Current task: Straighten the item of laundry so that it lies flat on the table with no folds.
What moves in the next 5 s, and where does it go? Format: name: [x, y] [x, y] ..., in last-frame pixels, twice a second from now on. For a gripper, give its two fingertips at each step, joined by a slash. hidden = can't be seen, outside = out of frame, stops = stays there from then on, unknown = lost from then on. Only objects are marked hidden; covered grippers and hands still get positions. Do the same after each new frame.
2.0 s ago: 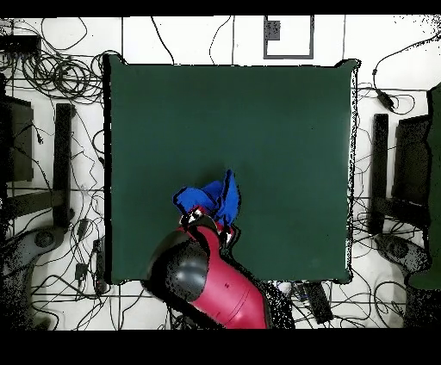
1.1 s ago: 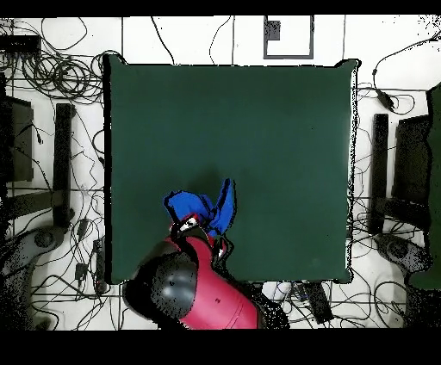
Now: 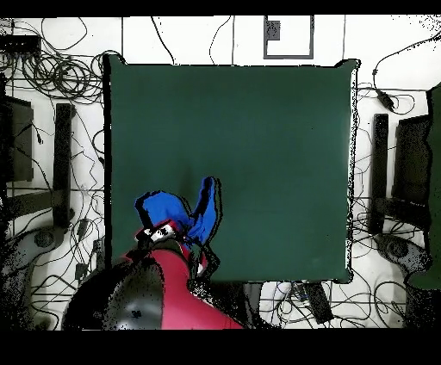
blue cloth garment: [183, 216] [205, 197] [217, 180] [218, 178] [225, 172] [231, 162] [228, 160] [224, 159] [218, 158] [216, 145] [220, 132]
gripper: [192, 228]/[192, 228] [217, 206]/[217, 206] [234, 186]/[234, 186] [232, 187]/[232, 187] [236, 183]/[236, 183] [250, 166]/[250, 166] [240, 164]/[240, 164] [237, 163]/[237, 163] [230, 164]/[230, 164] [228, 148]/[228, 148] [239, 129]/[239, 129]

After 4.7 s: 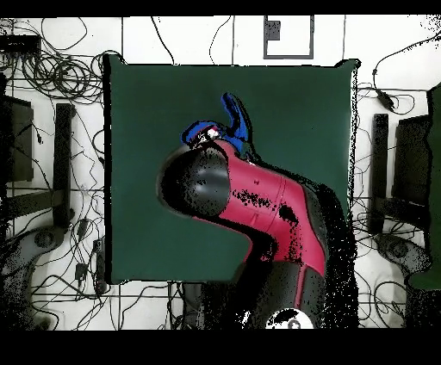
blue cloth garment: [216, 137] [224, 128] [228, 127] [228, 129] [228, 130] [227, 136] [225, 147] [224, 157] [223, 167] [221, 173] [220, 175]
gripper: [232, 138]/[232, 138] [242, 128]/[242, 128] [247, 132]/[247, 132] [244, 132]/[244, 132] [244, 128]/[244, 128] [244, 137]/[244, 137] [240, 158]/[240, 158] [230, 171]/[230, 171] [229, 182]/[229, 182] [229, 192]/[229, 192] [232, 195]/[232, 195]

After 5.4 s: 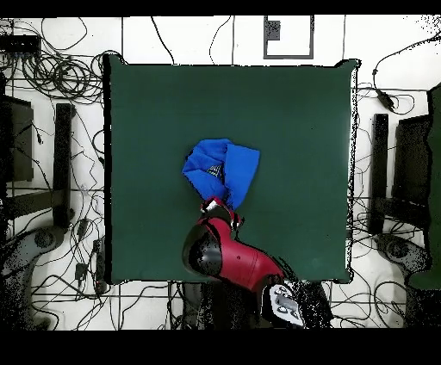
gripper: [229, 198]/[229, 198] [221, 198]/[231, 207] [222, 197]/[231, 205] [222, 192]/[232, 202] [215, 189]/[225, 198] [204, 171]/[214, 180] [217, 155]/[228, 165] [236, 140]/[248, 150] [242, 128]/[255, 137] [249, 124]/[263, 131] [254, 131]/[268, 138]

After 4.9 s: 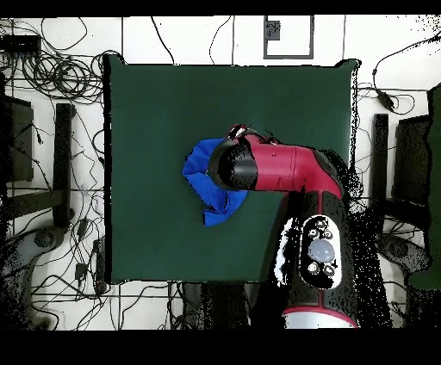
gripper: [255, 129]/[268, 136] [245, 135]/[258, 142] [238, 132]/[251, 138] [233, 128]/[247, 134] [231, 137]/[245, 143] [231, 145]/[244, 150] [221, 148]/[234, 152] [219, 147]/[232, 152] [216, 151]/[229, 154] [208, 163]/[221, 166] [207, 164]/[220, 167]

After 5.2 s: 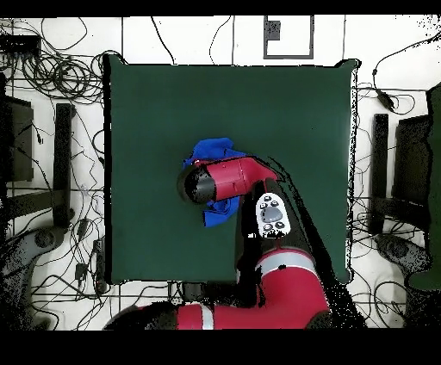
gripper: [208, 163]/[221, 166] [214, 156]/[227, 159] [215, 150]/[229, 153] [209, 159]/[222, 162] [208, 165]/[221, 167] [214, 164]/[227, 167] [217, 163]/[230, 165] [220, 164]/[232, 167] stops

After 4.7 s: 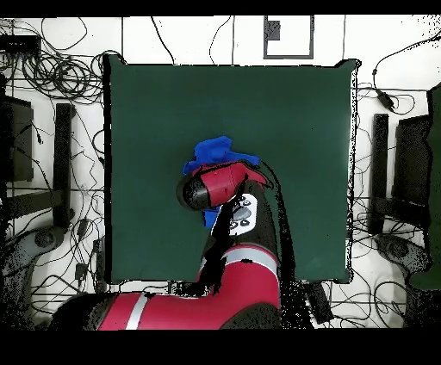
blue cloth garment: [220, 176] [222, 175] [224, 173] [225, 173] [225, 173] [226, 173] [230, 174] [250, 175] [255, 176] [246, 176] [244, 176]
gripper: [221, 166]/[233, 167] [224, 163]/[236, 164] [228, 160]/[240, 161] [229, 160]/[241, 161] [236, 160]/[236, 160] [237, 160]/[237, 160] [243, 162]/[243, 162] [265, 166]/[265, 166] [264, 169]/[264, 169] [248, 170]/[248, 170] [246, 171]/[246, 171]

